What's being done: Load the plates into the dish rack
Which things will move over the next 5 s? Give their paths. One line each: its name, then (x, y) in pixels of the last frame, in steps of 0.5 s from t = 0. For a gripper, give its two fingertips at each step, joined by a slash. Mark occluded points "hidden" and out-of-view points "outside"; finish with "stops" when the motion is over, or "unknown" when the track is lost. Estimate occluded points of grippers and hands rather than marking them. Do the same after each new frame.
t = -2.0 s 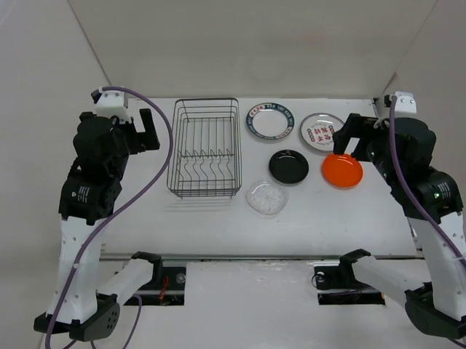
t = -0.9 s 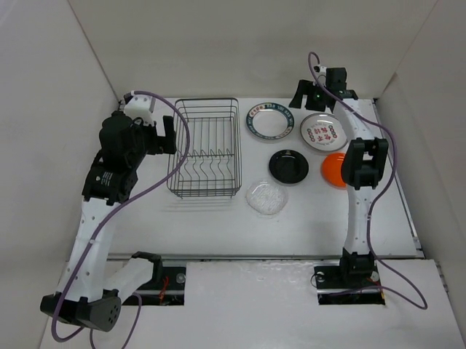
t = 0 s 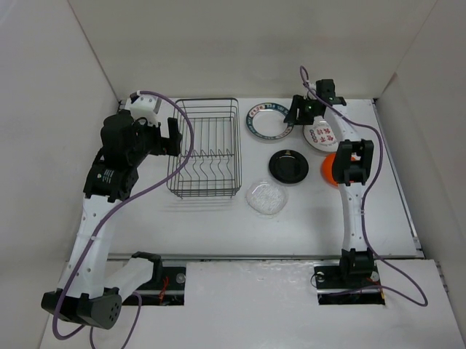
white plate with green rim: (270, 121) (265, 123) (283, 94) (258, 96) (222, 118) (204, 128) (178, 137) (170, 144) (177, 150) (182, 156) (181, 156)
robot's left gripper: (150, 128)/(181, 134) (151, 135)/(181, 141) (163, 120)/(191, 127) (197, 97)/(218, 105) (209, 102)/(215, 106) (177, 112)/(179, 112) (143, 121)/(145, 121) (154, 134)/(156, 134) (161, 143)/(163, 143) (165, 144)/(179, 145) (162, 137)/(189, 141)
robot's right gripper: (284, 122)/(294, 124) (285, 126)/(285, 126) (307, 91)/(307, 91) (268, 103)/(268, 103) (248, 107)/(248, 107) (237, 107)/(254, 100) (243, 110)/(264, 107) (245, 122)/(266, 121) (257, 122)/(279, 121) (350, 129)/(368, 143) (348, 139)/(359, 148)

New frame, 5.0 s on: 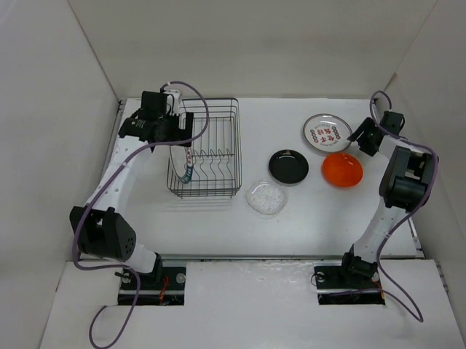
white plate with red characters: (328, 133) (328, 133) (324, 131) (314, 125) (284, 96) (263, 105) (258, 106) (244, 109) (237, 115) (201, 103) (183, 137)
robot's left gripper: (162, 137)/(189, 140) (156, 127)/(185, 132) (154, 125)/(183, 129) (182, 110)/(205, 118) (213, 95)/(230, 104) (220, 99)/(233, 107) (203, 88)/(223, 96) (209, 95)/(228, 102) (221, 113)/(223, 114) (182, 105)/(184, 105) (171, 135)/(172, 135)
robot's right gripper: (348, 139)/(359, 147) (348, 138)/(354, 143) (347, 136)/(347, 136) (342, 124)/(342, 124) (304, 99)/(304, 99) (285, 103)/(285, 103) (297, 100)/(297, 100) (270, 106)/(270, 106) (258, 105)/(266, 103) (261, 103)/(280, 103) (271, 111)/(292, 113)

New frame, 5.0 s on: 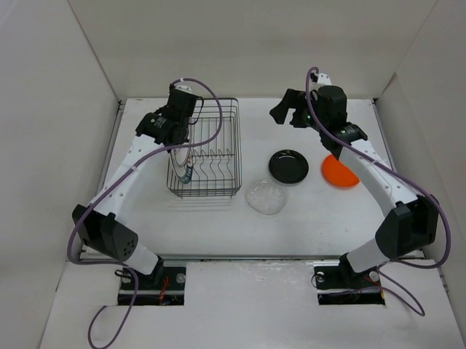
white plate with red characters: (182, 138) (185, 142) (188, 151) stops
black plate: (288, 167) (288, 167) (288, 167) (288, 167) (288, 167) (287, 167) (295, 147) (279, 127) (272, 125) (252, 122) (208, 142)
robot's left gripper: (171, 135)/(172, 135) (175, 138)/(177, 138) (175, 145)/(180, 146) (180, 127)/(210, 133) (188, 113)/(218, 122) (188, 116)/(217, 125) (206, 113)/(231, 123) (244, 117)/(263, 129) (257, 122)/(261, 125) (237, 121)/(239, 121) (191, 137)/(193, 138)
robot's right gripper: (271, 111)/(292, 113) (275, 117)/(296, 119) (282, 117)/(303, 120) (301, 151)/(318, 153) (299, 160)/(311, 162) (305, 164)/(305, 164) (315, 144)/(315, 144) (299, 124)/(299, 124) (293, 121)/(293, 121) (280, 119)/(296, 120) (284, 127)/(303, 131)

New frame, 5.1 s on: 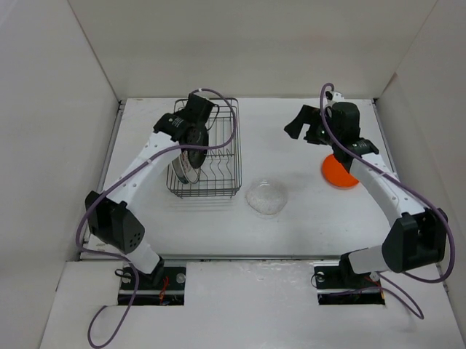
black plate: (197, 147) (199, 149) (202, 153) (207, 160) stops
clear glass plate: (267, 197) (267, 197) (267, 197) (266, 197) (262, 198) (261, 182) (263, 158) (264, 146) (244, 127) (211, 130) (212, 136)
robot's left gripper: (187, 145)/(189, 145) (189, 149)/(190, 149) (190, 150)/(195, 150) (191, 139)/(218, 143) (195, 128)/(222, 135) (193, 126)/(219, 134) (227, 121)/(245, 135) (248, 146)/(249, 147) (224, 130)/(226, 130) (191, 139)/(193, 139) (195, 138)/(197, 138)
robot's right gripper: (285, 128)/(305, 132) (287, 130)/(308, 134) (287, 138)/(308, 141) (270, 185)/(287, 183) (273, 193)/(287, 192) (280, 188)/(280, 188) (287, 147)/(287, 147) (291, 147)/(291, 147) (274, 147)/(301, 148) (280, 152)/(307, 154) (287, 156)/(314, 159)

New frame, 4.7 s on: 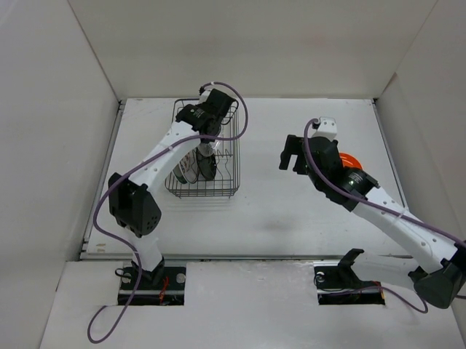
clear glass plate: (210, 137) (214, 136) (215, 142) (208, 146) (207, 147) (208, 147) (207, 144) (208, 146) (210, 149) (214, 156) (216, 160)
robot's left gripper: (195, 137)/(196, 137) (196, 137)/(198, 137) (202, 148)/(203, 147) (189, 152)/(191, 152) (190, 153)/(192, 153) (193, 153)/(195, 153) (191, 149)/(193, 149) (194, 152)/(195, 151) (195, 152)/(202, 151) (192, 156)/(212, 154) (195, 131)/(224, 134)
robot's right gripper: (283, 153)/(310, 156) (286, 158)/(313, 160) (287, 159)/(314, 163) (291, 163)/(317, 168) (293, 168)/(319, 173) (294, 170)/(320, 176) (294, 171)/(319, 177) (295, 173)/(320, 178) (295, 173)/(320, 178) (294, 174)/(320, 179) (332, 167)/(354, 180)

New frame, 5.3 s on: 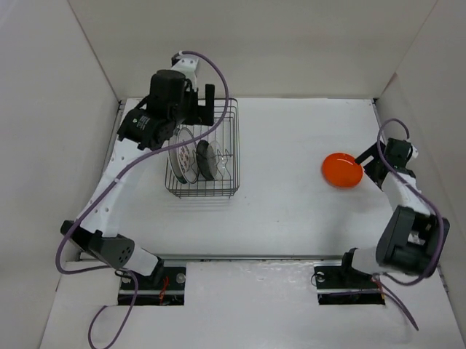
orange plate: (342, 170) (342, 170) (340, 167) (330, 158) (313, 147) (291, 138) (276, 141) (264, 139) (244, 132) (213, 133) (210, 143)
robot's left gripper: (181, 107)/(212, 111) (190, 99)/(216, 105) (188, 97)/(214, 102) (186, 99)/(212, 105) (213, 95)/(233, 106) (241, 115)/(252, 124) (250, 121)/(258, 131) (264, 139)/(265, 140) (242, 115)/(244, 116) (203, 133)/(205, 133) (207, 142)/(209, 142)
robot's right gripper: (358, 162)/(374, 179) (353, 160)/(366, 173) (356, 173)/(360, 177) (355, 172)/(355, 172) (331, 148)/(331, 148) (310, 138)/(310, 138) (301, 138)/(301, 138) (287, 138)/(287, 138) (288, 131)/(310, 132) (301, 137)/(324, 142) (302, 143)/(325, 148)

